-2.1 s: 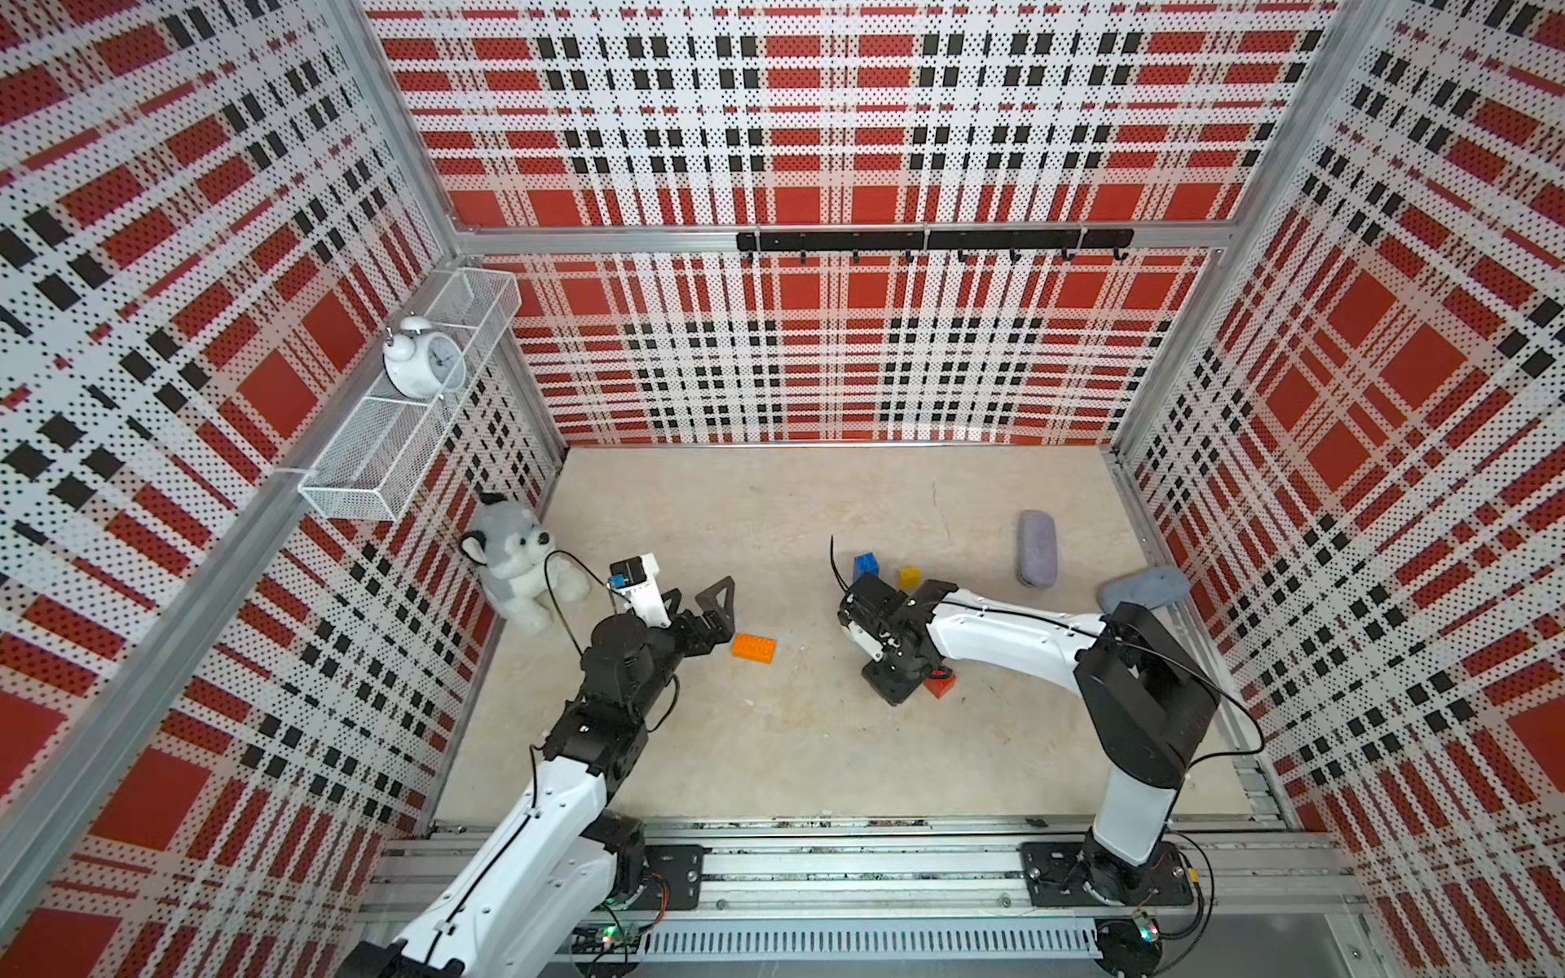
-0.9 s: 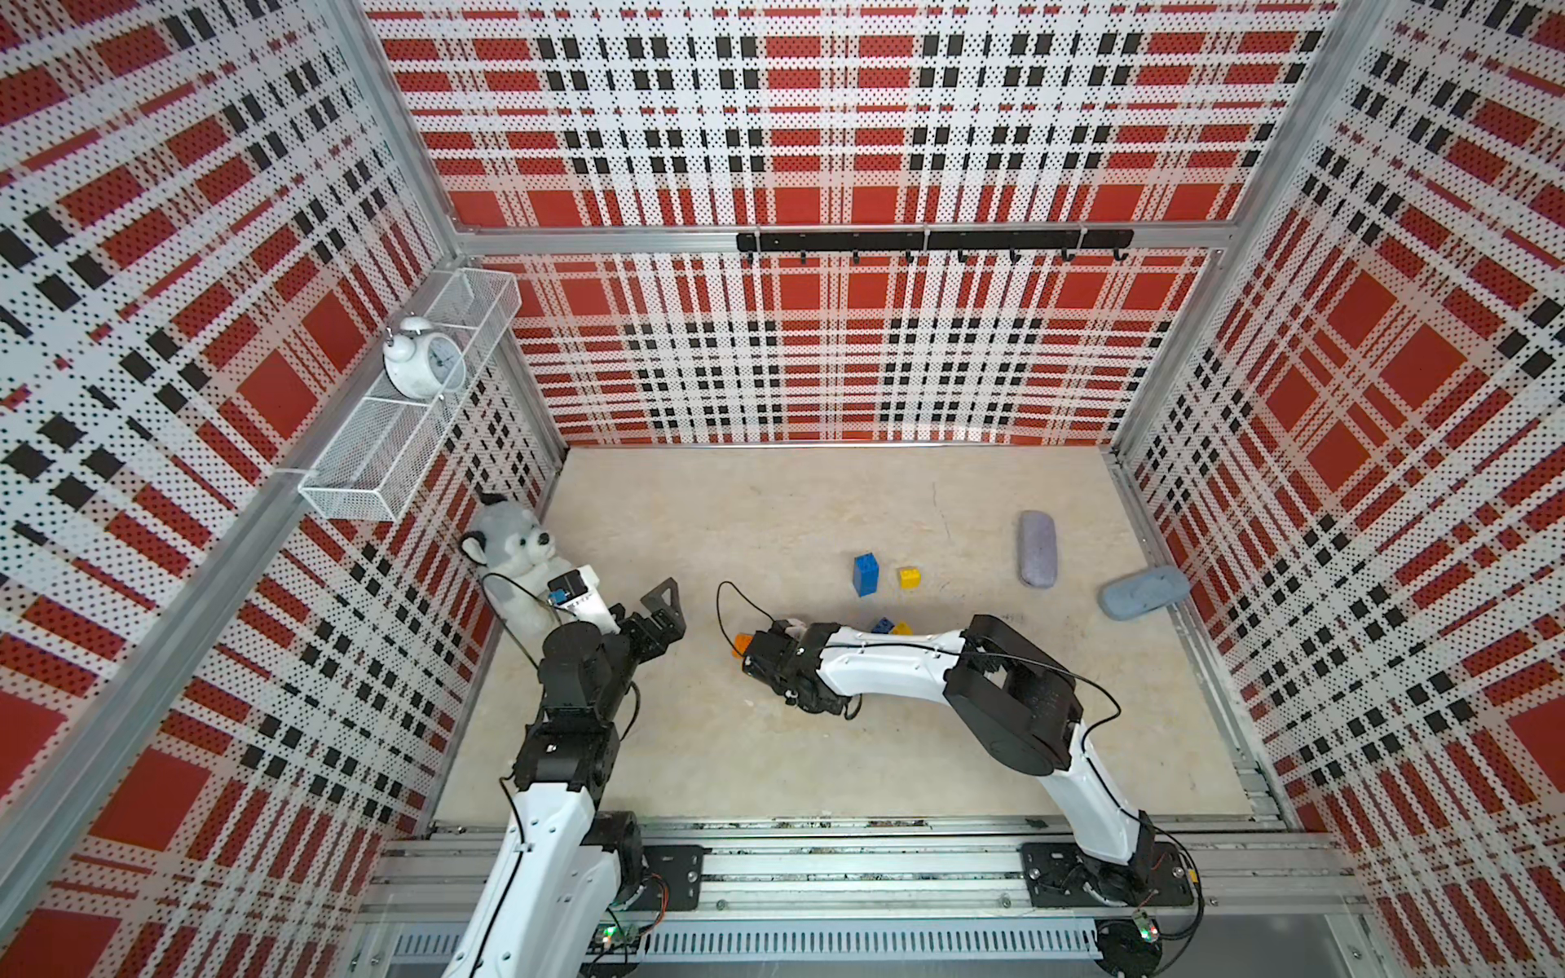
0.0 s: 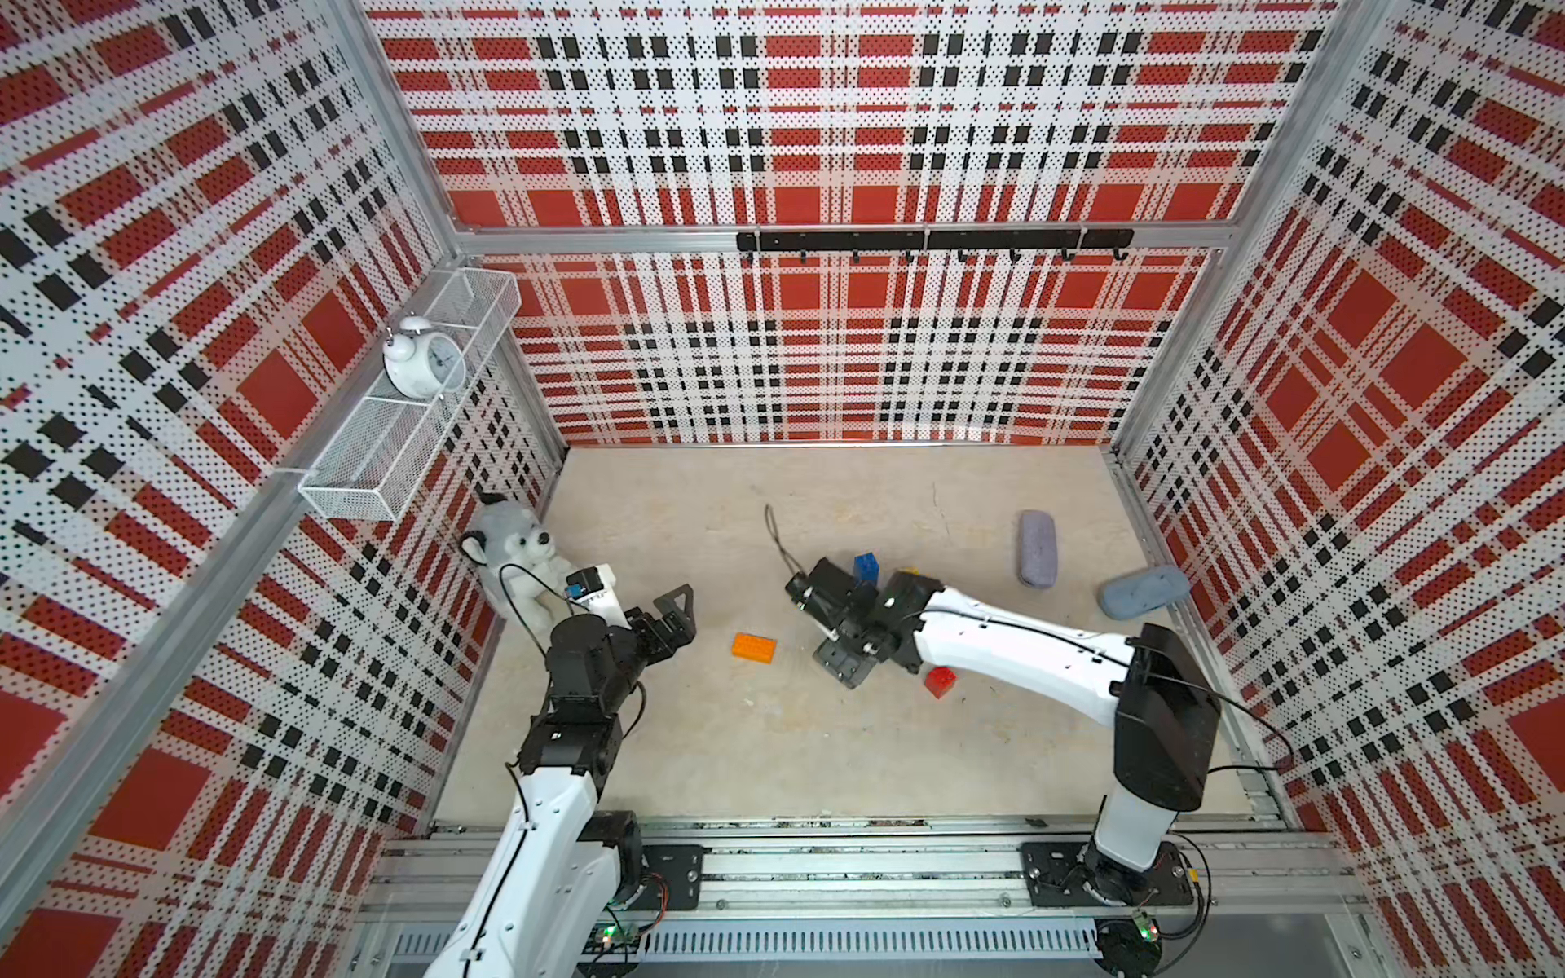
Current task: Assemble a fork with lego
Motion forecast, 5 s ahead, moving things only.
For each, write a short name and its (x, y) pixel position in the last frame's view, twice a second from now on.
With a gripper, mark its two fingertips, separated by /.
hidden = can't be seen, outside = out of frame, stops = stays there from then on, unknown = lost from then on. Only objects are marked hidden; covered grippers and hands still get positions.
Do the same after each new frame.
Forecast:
robot's left gripper: (638, 610)/(687, 589) (701, 621)/(745, 608) (720, 624)/(763, 612) (721, 623)/(765, 611) (721, 622)/(765, 611) (706, 610)/(753, 601) (654, 597)/(705, 582) stops
robot's right gripper: (836, 660)/(867, 622) (869, 621)/(900, 593) (870, 633)/(896, 606) (874, 636)/(894, 614) (879, 638)/(894, 620) (879, 622)/(891, 606) (858, 656)/(867, 637) stops

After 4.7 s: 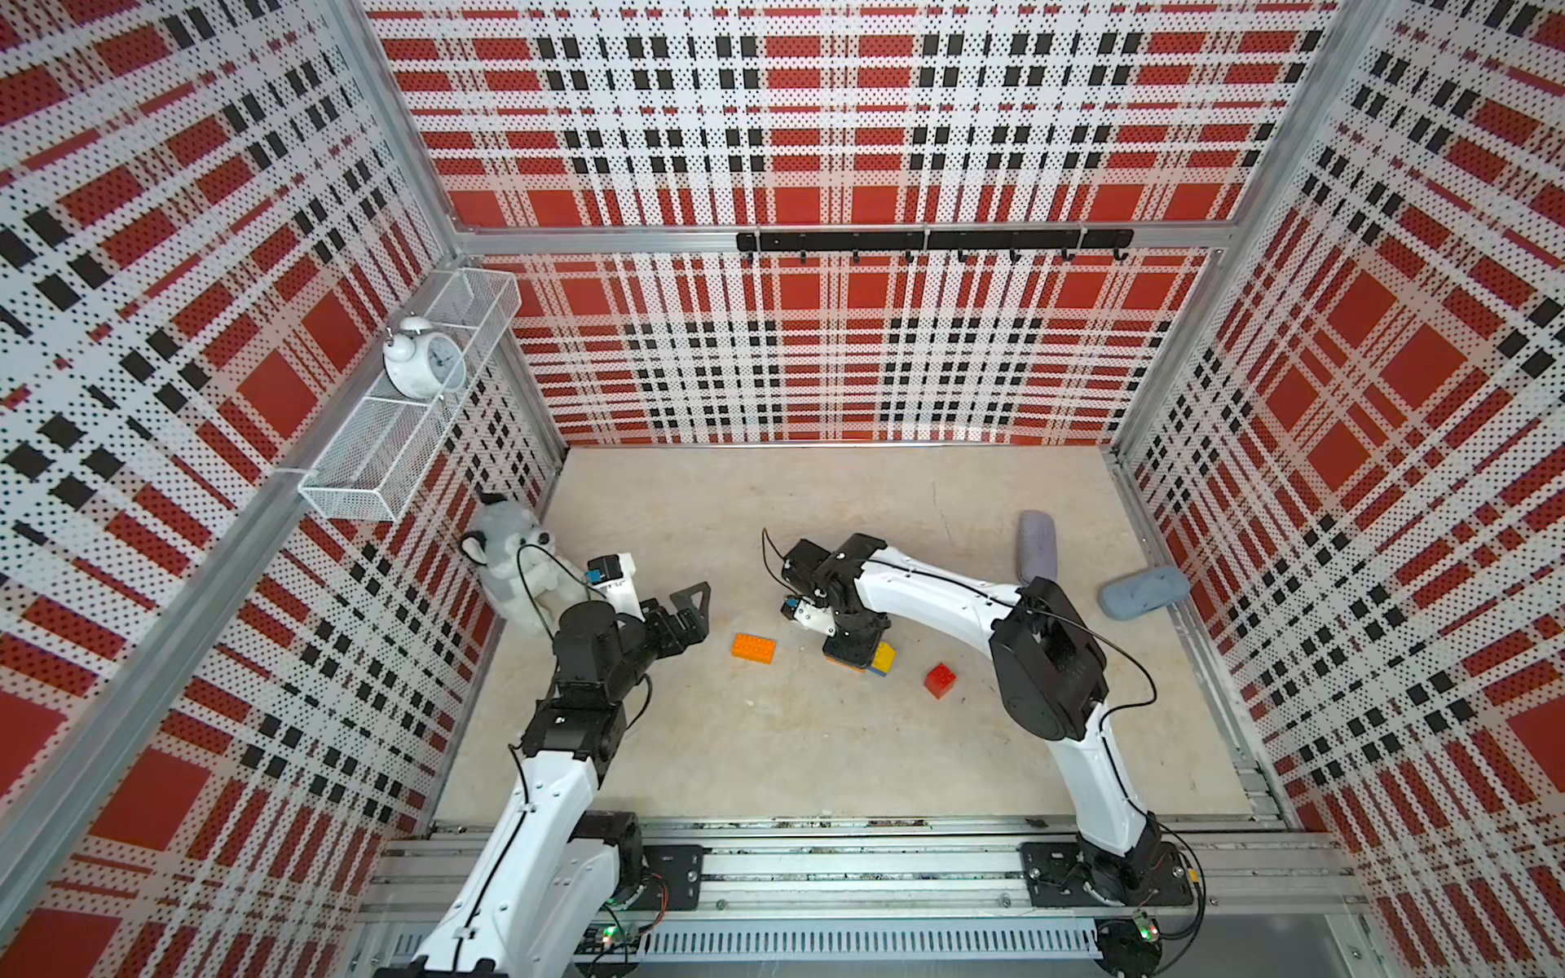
small yellow lego brick: (880, 655) (875, 650) (871, 648) (865, 645) (859, 643) (853, 641) (880, 643) (893, 650) (890, 650) (885, 643) (853, 638)
robot's right gripper: (856, 663)/(864, 644) (851, 661)/(859, 641) (846, 658)/(854, 639) (844, 655)/(853, 637) (834, 648)/(844, 631) (829, 644)/(840, 626) (865, 642)/(877, 625) (866, 655)/(880, 634) (864, 652)/(876, 633) (860, 643)/(871, 628) (826, 637)/(834, 619)

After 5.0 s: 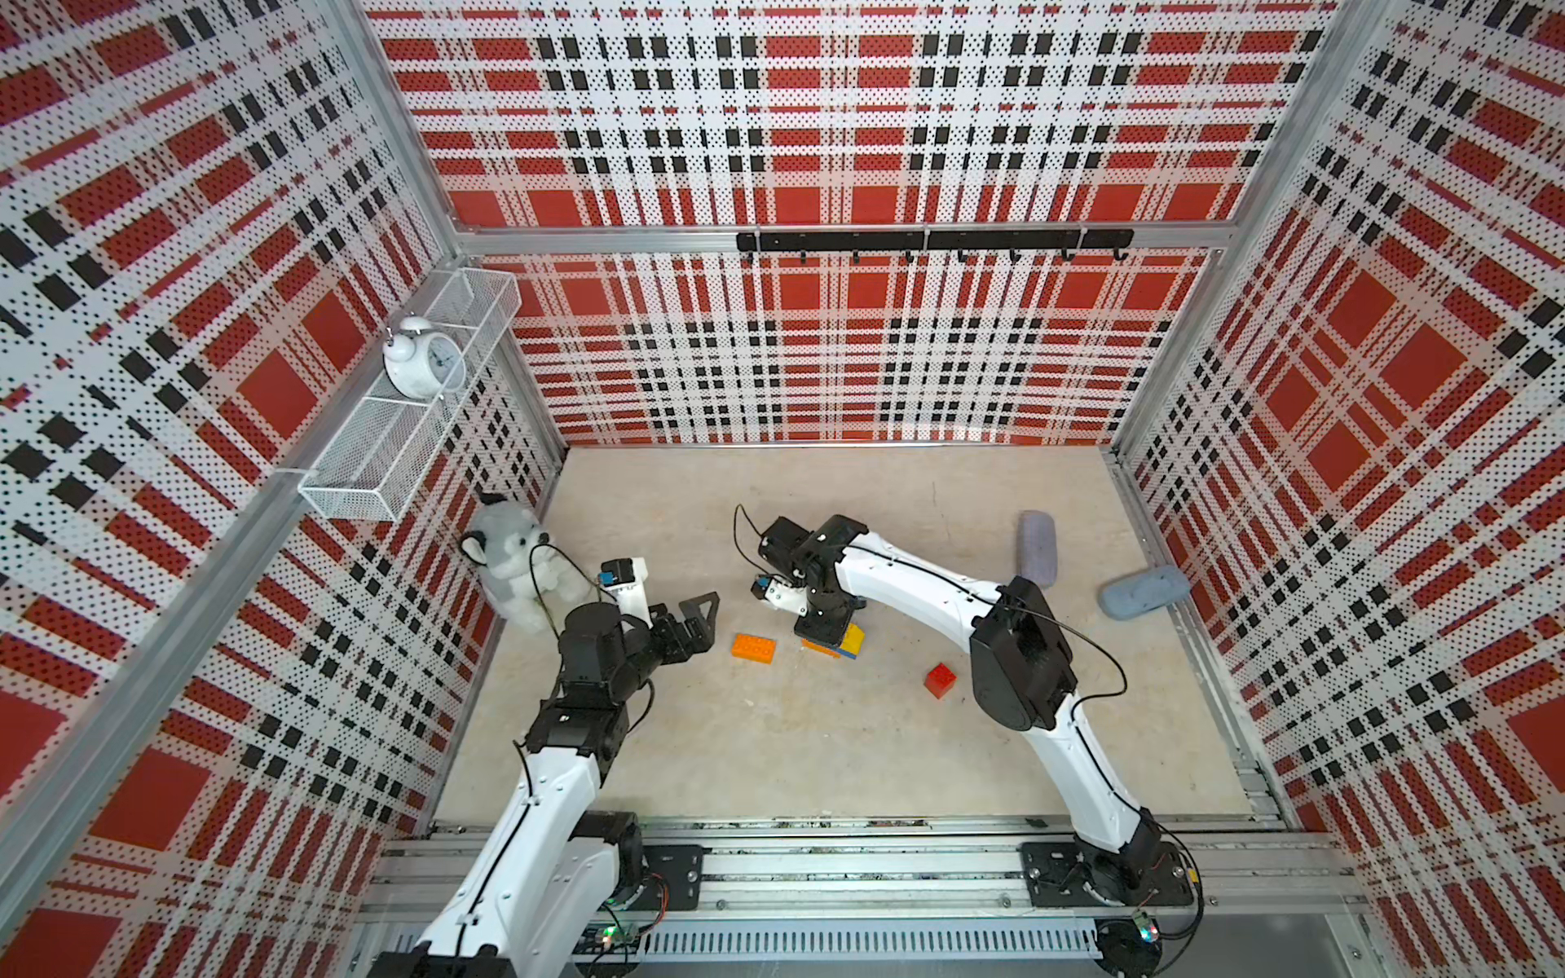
orange lego brick: (822, 641) (822, 641) (822, 641) (822, 641) (816, 637) (816, 636) (831, 635) (859, 633) stops
long blue lego brick: (841, 638) (844, 638) (844, 638) (844, 638) (837, 635) (836, 634) (852, 635) (881, 634) stops
small yellow lego brick: (851, 638) (856, 636) (856, 638) (853, 638) (848, 633) (848, 633) (864, 633) (893, 631) stops
robot's left gripper: (665, 607)/(716, 598) (680, 597)/(737, 617) (682, 599)/(739, 619) (683, 601)/(740, 622) (683, 601)/(740, 621) (685, 600)/(741, 621) (684, 599)/(741, 620) (682, 597)/(739, 617) (678, 597)/(736, 611) (688, 640)/(734, 616) (709, 642)/(751, 617)
robot's right gripper: (826, 640)/(833, 622) (829, 641)/(836, 623) (828, 645)/(835, 627) (827, 645)/(835, 627) (822, 641)/(829, 623) (821, 641)/(829, 623) (845, 639)/(853, 621) (868, 637)/(876, 619) (863, 607)/(884, 576) (923, 568)/(959, 556) (899, 567)/(932, 558)

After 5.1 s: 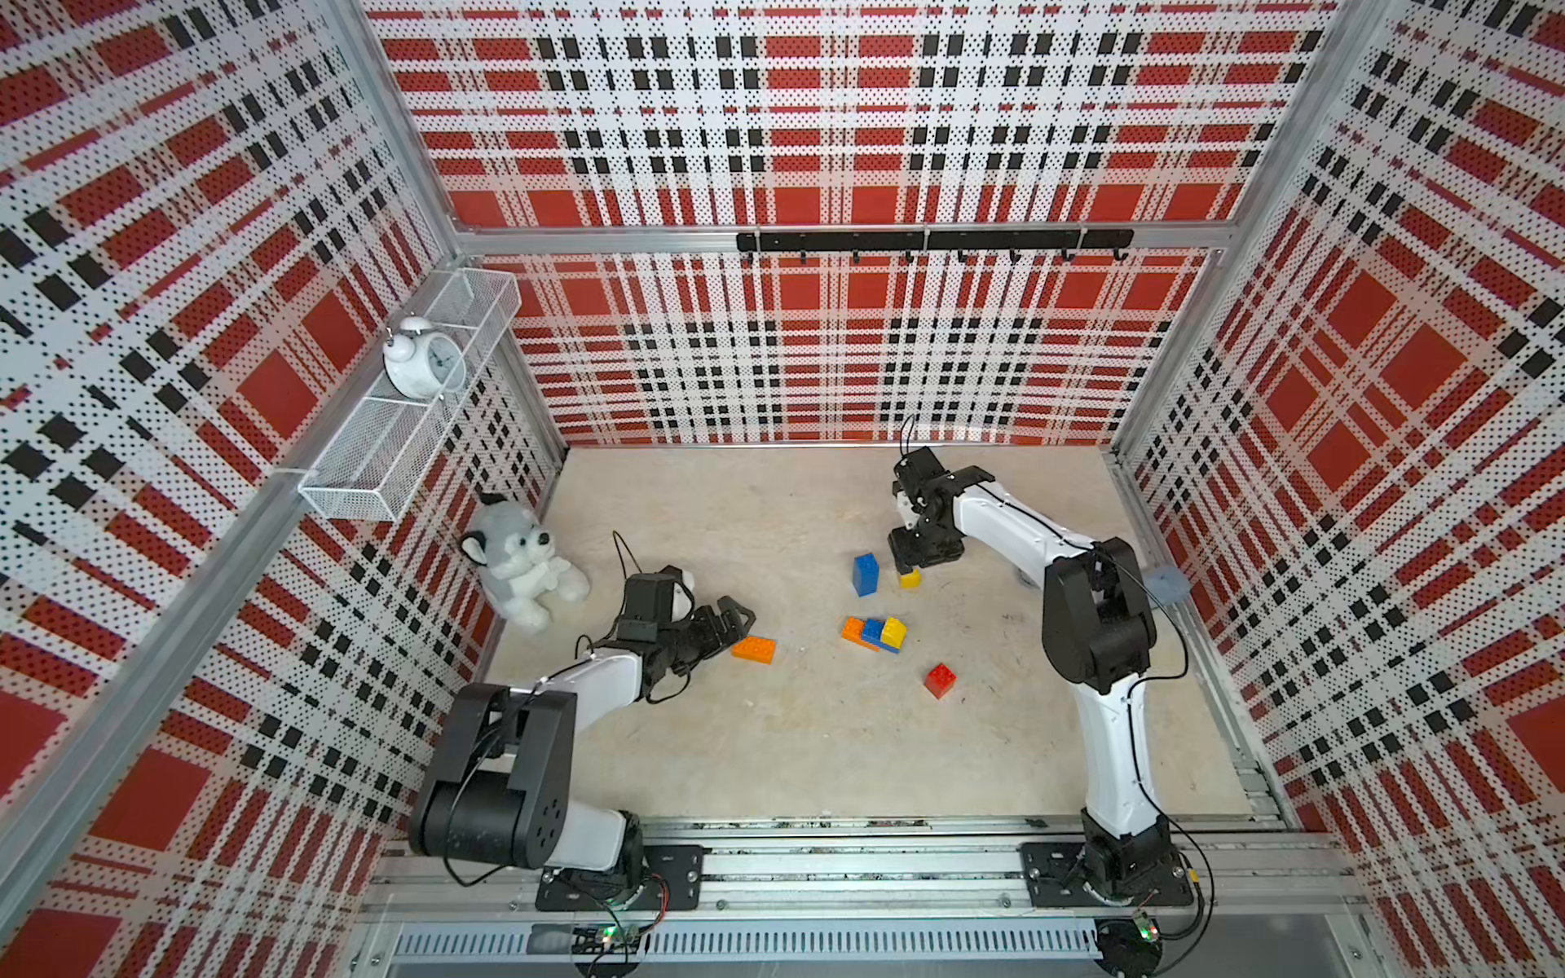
orange lego brick: (753, 648) (754, 648) (766, 655) (789, 669) stops
robot's left gripper: (712, 642)/(754, 617) (730, 632)/(772, 611) (756, 632)/(798, 615) (792, 640)/(835, 626) (685, 573)/(732, 553) (650, 595)/(709, 606) (663, 599)/(723, 624) stops
robot's right gripper: (897, 567)/(929, 559) (896, 580)/(916, 574) (914, 562)/(932, 555) (904, 557)/(922, 548) (821, 612)/(840, 601) (788, 658)/(807, 647) stops

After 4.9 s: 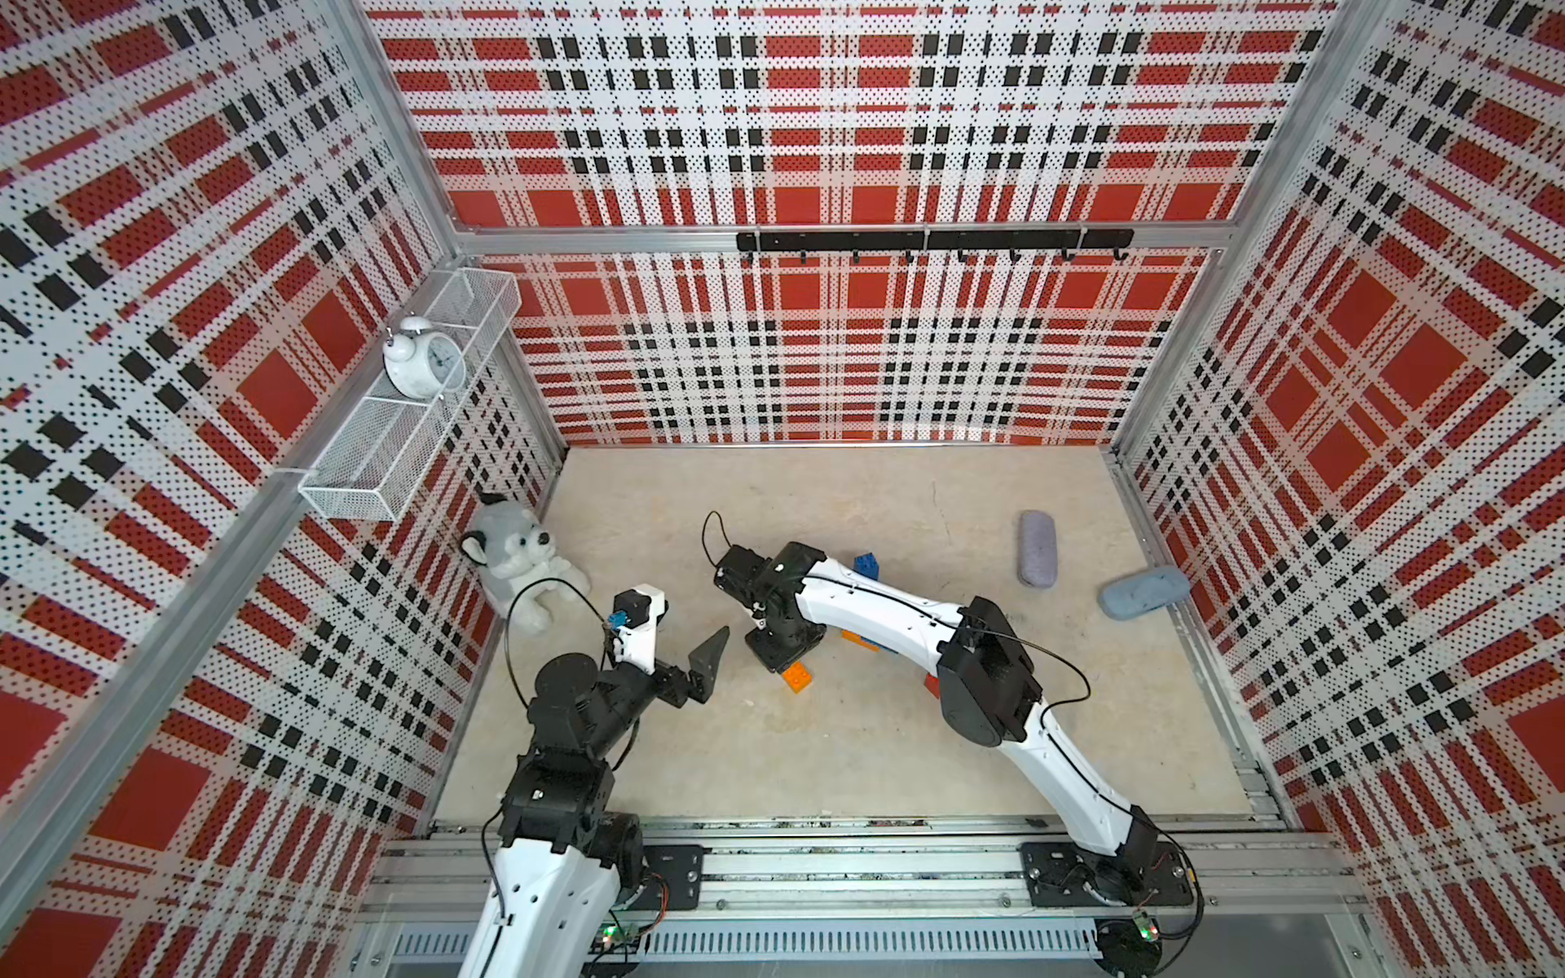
orange lego brick: (790, 670) (829, 653) (829, 653) hidden hidden (819, 663) (819, 663) (819, 663) (819, 663) hidden hidden
robot's left gripper: (668, 604)/(727, 631) (669, 603)/(728, 629) (671, 600)/(730, 627) (673, 594)/(732, 622) (675, 594)/(733, 622) (675, 594)/(734, 624) (737, 592)/(780, 648) (809, 623)/(812, 685) (834, 632)/(824, 682) (838, 641)/(827, 681) (840, 646)/(831, 677)
robot's right gripper: (777, 666)/(794, 653) (816, 650)/(829, 634) (813, 654)/(833, 622) (828, 678)/(851, 636) (813, 668)/(828, 638) (806, 667)/(819, 636) (888, 614)/(925, 574) (954, 613)/(1012, 600) (960, 631)/(1016, 623) (981, 628)/(1042, 621) (981, 630)/(1042, 623)

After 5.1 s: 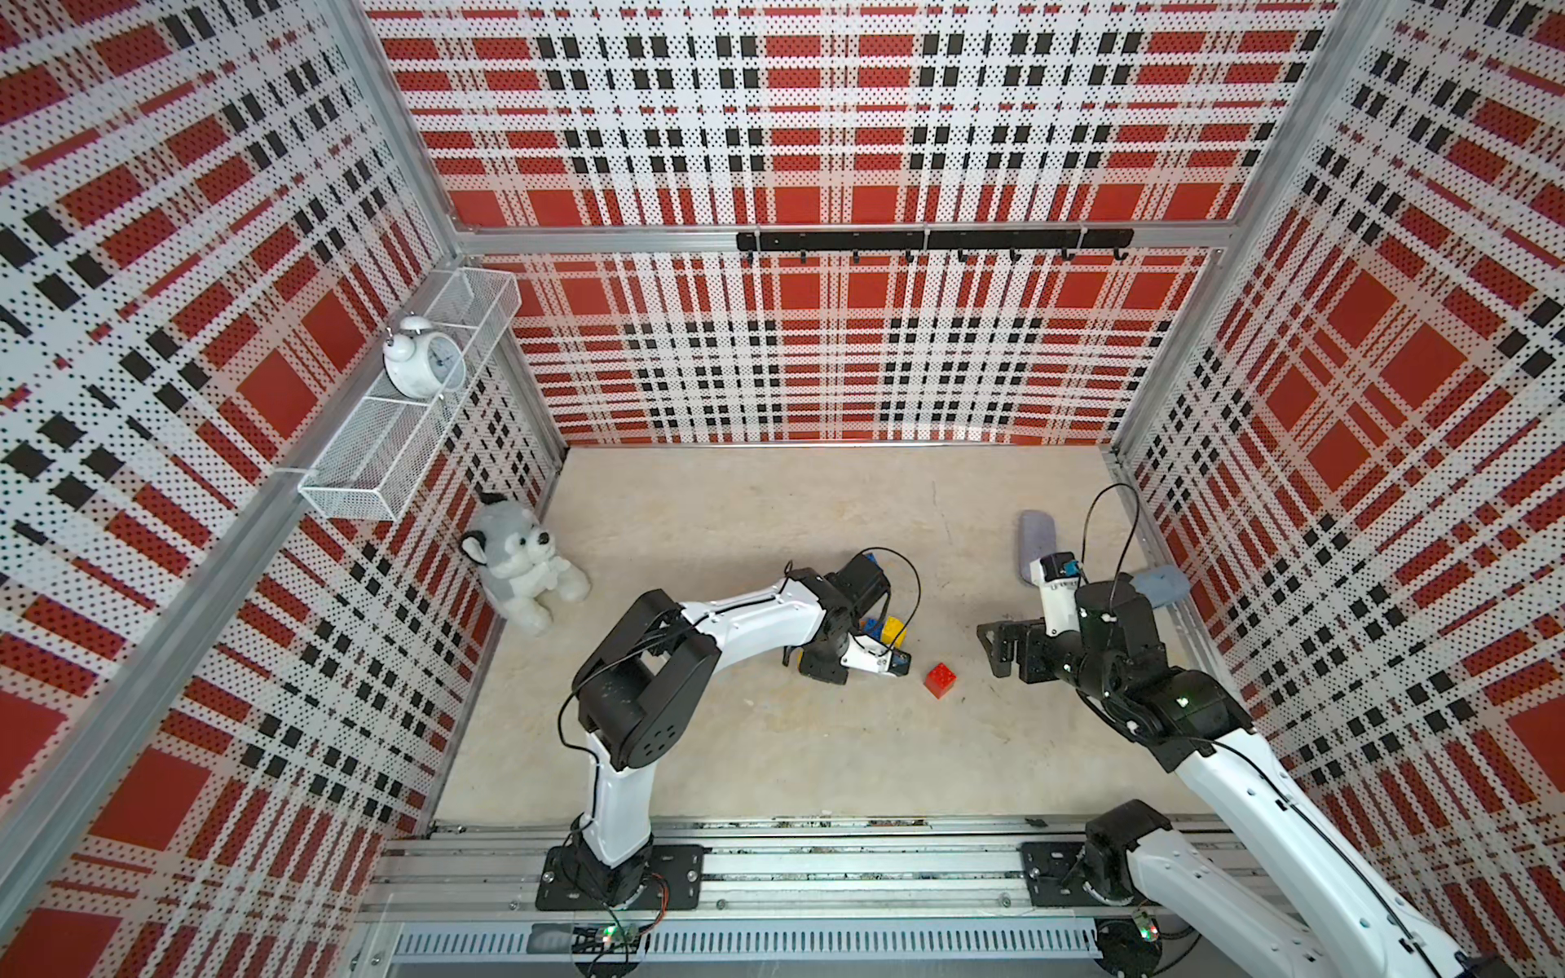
robot's left gripper: (839, 647)/(831, 677) (836, 649)/(830, 671) (819, 615)/(816, 638) (804, 612)/(802, 636) (805, 617)/(803, 641) (814, 615)/(813, 638) (835, 611)/(834, 633) (852, 614)/(852, 635) stops
robot's right gripper: (980, 630)/(1041, 624) (978, 632)/(1039, 625) (942, 642)/(997, 629) (896, 656)/(947, 636) (894, 642)/(945, 620) (902, 642)/(953, 620) (925, 630)/(979, 613) (999, 596)/(1063, 594) (1009, 600)/(1074, 600) stops

